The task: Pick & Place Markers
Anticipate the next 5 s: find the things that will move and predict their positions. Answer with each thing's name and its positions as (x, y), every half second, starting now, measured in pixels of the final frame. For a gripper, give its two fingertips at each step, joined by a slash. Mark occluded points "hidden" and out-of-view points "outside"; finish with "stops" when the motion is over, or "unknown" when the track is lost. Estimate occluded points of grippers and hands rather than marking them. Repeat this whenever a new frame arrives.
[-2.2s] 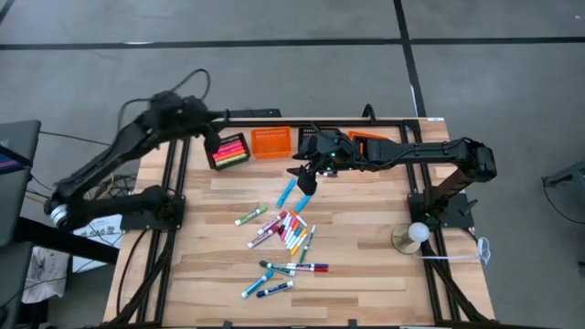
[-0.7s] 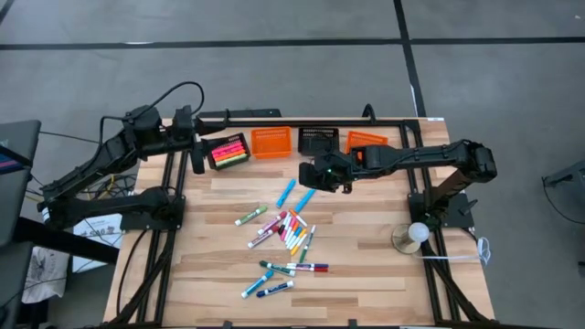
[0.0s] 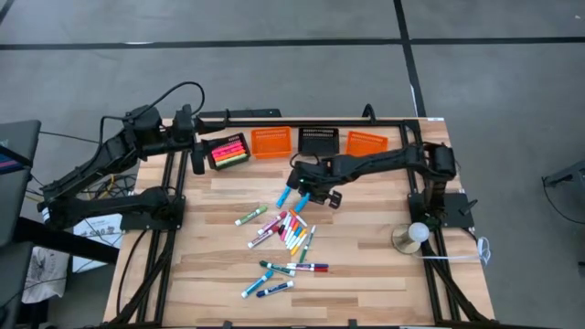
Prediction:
blue highlighter: (304, 200) (304, 200) (306, 201) (307, 202) (310, 193) (303, 158) (293, 133) (286, 128) (283, 134) stops
robot's left gripper: (225, 128)/(228, 139) (226, 128)/(228, 139) (226, 128)/(228, 139) (226, 128)/(228, 139) (226, 128)/(228, 139) (226, 129)/(229, 140) (245, 140)/(245, 150) (259, 137)/(258, 147) (269, 137)/(268, 147) (281, 140)/(279, 149) (282, 139)/(280, 148)
robot's right gripper: (302, 197)/(308, 200) (303, 196)/(309, 199) (305, 201)/(311, 204) (309, 199)/(312, 201) (313, 191)/(315, 192) (300, 159)/(302, 160) (288, 121)/(289, 121) (282, 129)/(283, 127) (279, 137)/(280, 134) stops

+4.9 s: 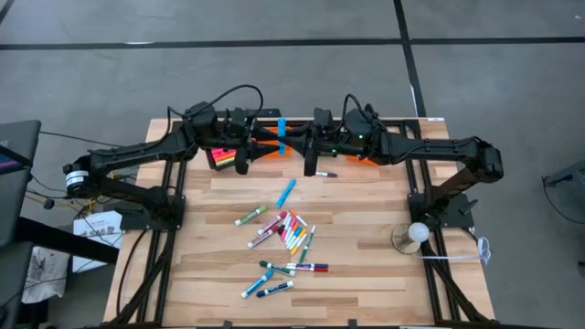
blue highlighter: (282, 136) (281, 137) (281, 139) (281, 139) (276, 128) (250, 122) (231, 133) (228, 144) stops
robot's left gripper: (281, 138)/(280, 148) (282, 139)/(280, 149) (285, 138)/(282, 150) (288, 146)/(287, 150) (287, 142)/(286, 146) (246, 121)/(248, 124) (228, 139)/(229, 142) (219, 148)/(220, 151) (220, 148)/(221, 151) (221, 148)/(221, 151) (219, 152)/(220, 156)
robot's right gripper: (278, 139)/(279, 136) (278, 141)/(278, 139) (277, 143)/(278, 140) (278, 143)/(278, 140) (279, 152)/(280, 143) (292, 166)/(295, 155) stops

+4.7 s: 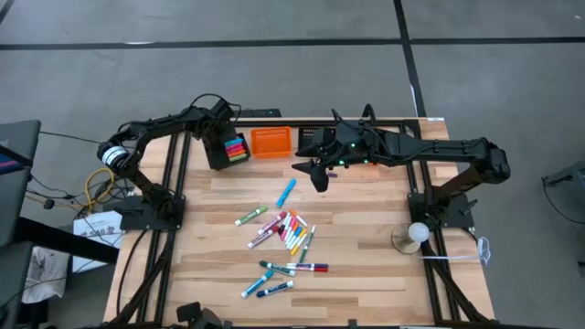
robot's left gripper: (220, 147)/(221, 151) (219, 152)/(220, 156) (220, 150)/(222, 156) (214, 129)/(219, 137) (232, 145)/(235, 154) (248, 172)/(249, 181) (240, 164)/(241, 173) (222, 164)/(221, 175) (217, 166)/(216, 176) stops
robot's right gripper: (292, 167)/(295, 156) (292, 168)/(295, 157) (292, 168)/(295, 157) (292, 168)/(295, 157) (292, 168)/(295, 157) (292, 174)/(295, 164) (273, 181)/(278, 175) (277, 179)/(287, 178) (278, 184)/(288, 185) (280, 185)/(290, 187) (282, 191)/(292, 192)

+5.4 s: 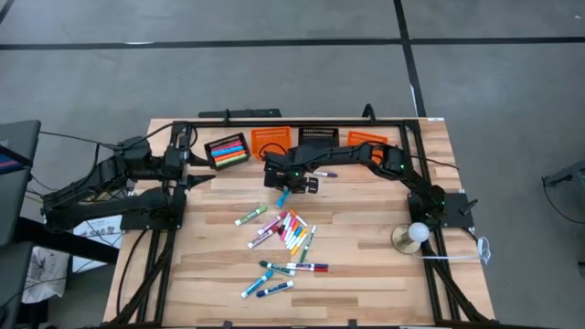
blue highlighter: (285, 193) (280, 183) (275, 174) (266, 165) (256, 157) (250, 152) (250, 150) (247, 149) (239, 150) (232, 151) (228, 149)
robot's left gripper: (217, 165)/(216, 176) (217, 165)/(216, 176) (217, 165)/(216, 176) (221, 165)/(220, 175) (242, 155)/(241, 164) (253, 152)/(252, 161) (260, 150)/(259, 157) (260, 153)/(259, 156) (251, 153)/(251, 156) (228, 158)/(229, 161) (221, 154)/(222, 157)
robot's right gripper: (284, 192)/(293, 193) (287, 191)/(290, 191) (278, 176)/(281, 176) (257, 144)/(258, 142) (248, 153)/(249, 150) (246, 154)/(247, 151) (246, 154)/(246, 151) (246, 157)/(248, 149) (266, 164)/(270, 150) (281, 177)/(284, 163) (279, 165)/(282, 149)

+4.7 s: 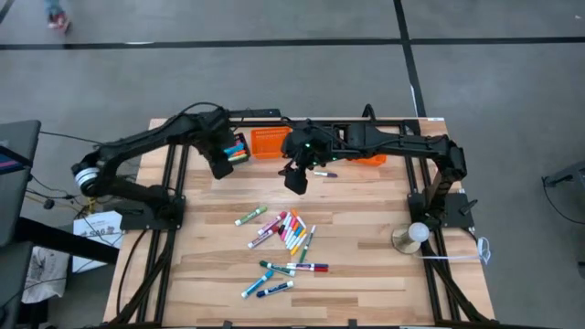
robot's left gripper: (225, 159)/(226, 161) (219, 152)/(220, 155) (220, 155)/(221, 158) (221, 153)/(222, 156) (221, 153)/(222, 157) (217, 142)/(221, 151) (224, 134)/(227, 143) (233, 156)/(234, 166) (238, 189)/(238, 197) (245, 198)/(246, 206) (246, 210)/(248, 217)
robot's right gripper: (279, 173)/(283, 158) (283, 154)/(286, 137) (300, 153)/(304, 138) (302, 162)/(305, 147) stops

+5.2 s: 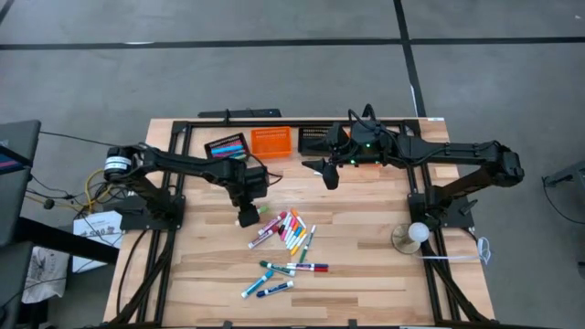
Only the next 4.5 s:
light green dry-erase marker: (251, 216) (251, 216) (251, 215) (247, 213) (247, 191) (250, 165) (259, 146) (263, 132) (265, 135) (267, 137)
robot's left gripper: (250, 210)/(252, 218) (250, 208)/(253, 215) (250, 210)/(254, 217) (250, 211)/(251, 214) (252, 191)/(253, 194) (251, 165)/(252, 168) (263, 145)/(264, 147) (270, 126)/(271, 129) (271, 133)/(272, 136) (276, 134)/(277, 136)

